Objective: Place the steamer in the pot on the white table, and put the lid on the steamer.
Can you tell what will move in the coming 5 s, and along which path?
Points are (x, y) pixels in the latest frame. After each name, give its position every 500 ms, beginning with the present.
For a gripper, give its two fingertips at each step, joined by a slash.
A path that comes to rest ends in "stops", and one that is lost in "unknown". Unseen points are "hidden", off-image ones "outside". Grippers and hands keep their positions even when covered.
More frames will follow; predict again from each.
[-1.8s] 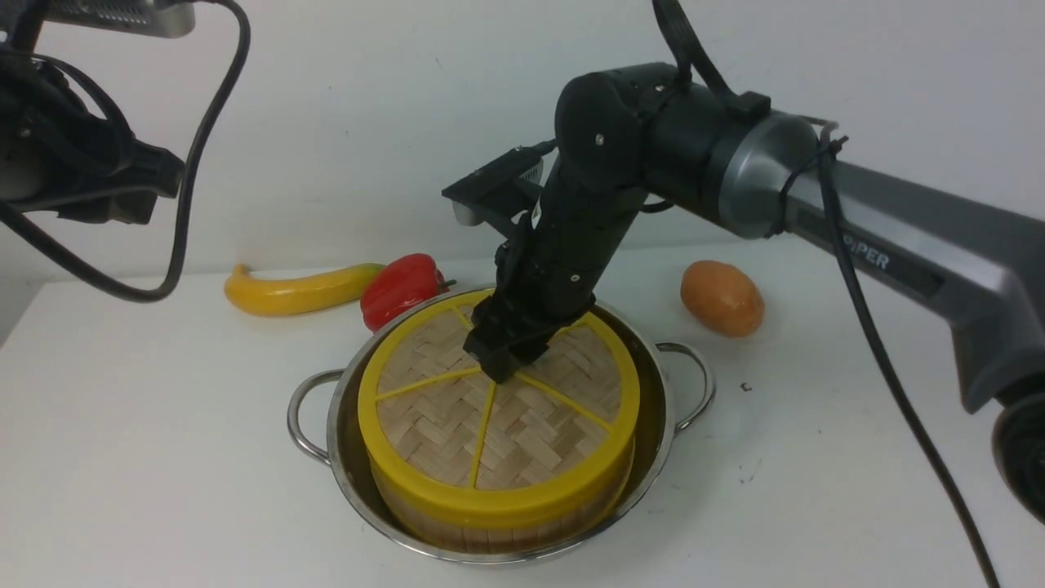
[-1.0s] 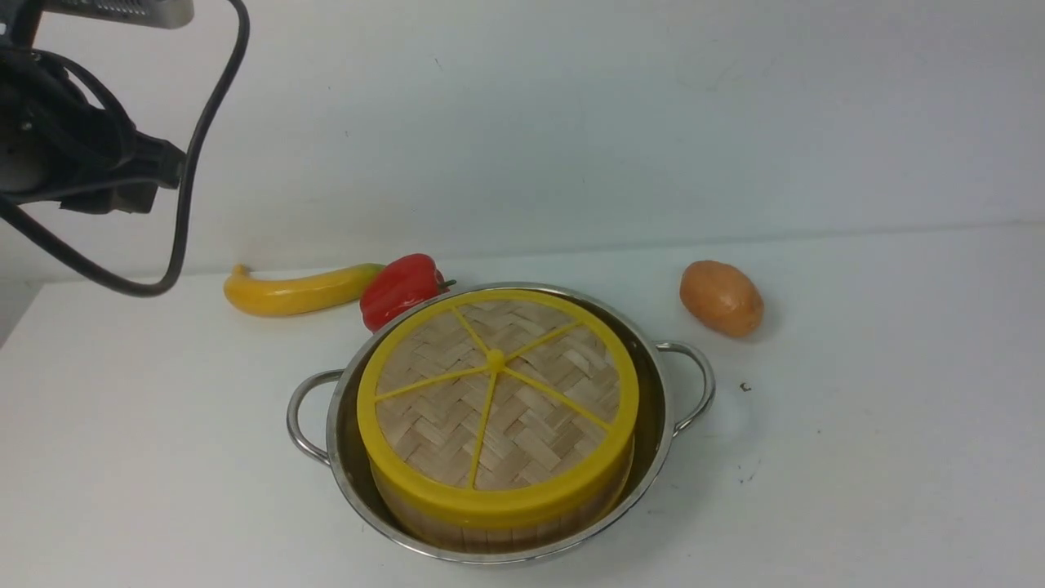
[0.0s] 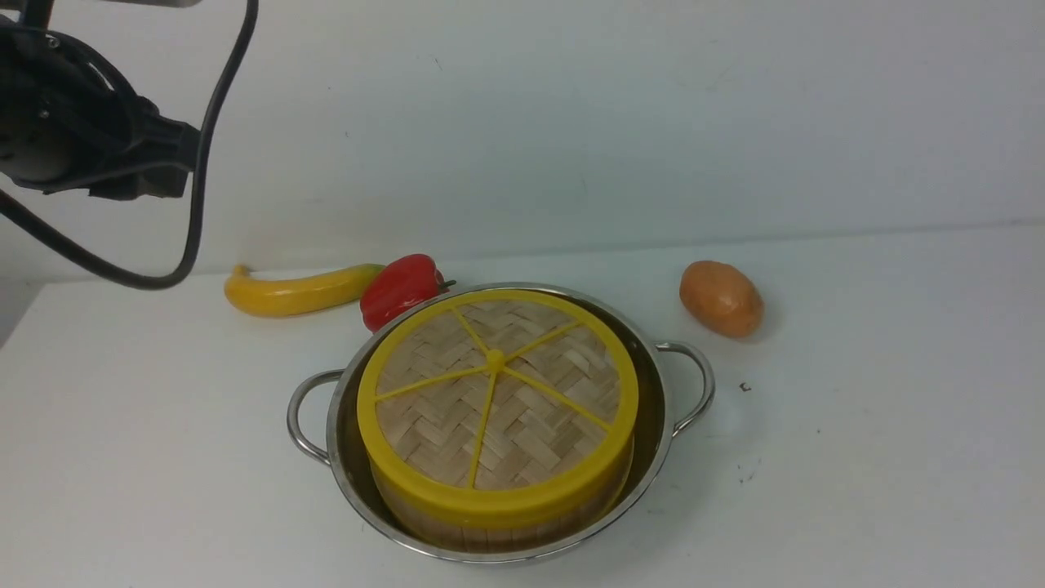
robot's left gripper: (155, 151)/(189, 155) (195, 144)/(226, 148) (175, 104)/(207, 112) (35, 11)/(79, 23) (37, 18)/(80, 30) (54, 15)/(97, 26) (76, 16)/(117, 25) (100, 13)/(141, 20) outside outside outside
robot's right gripper: outside outside (1039, 390)/(1040, 389) outside outside outside outside outside outside stops

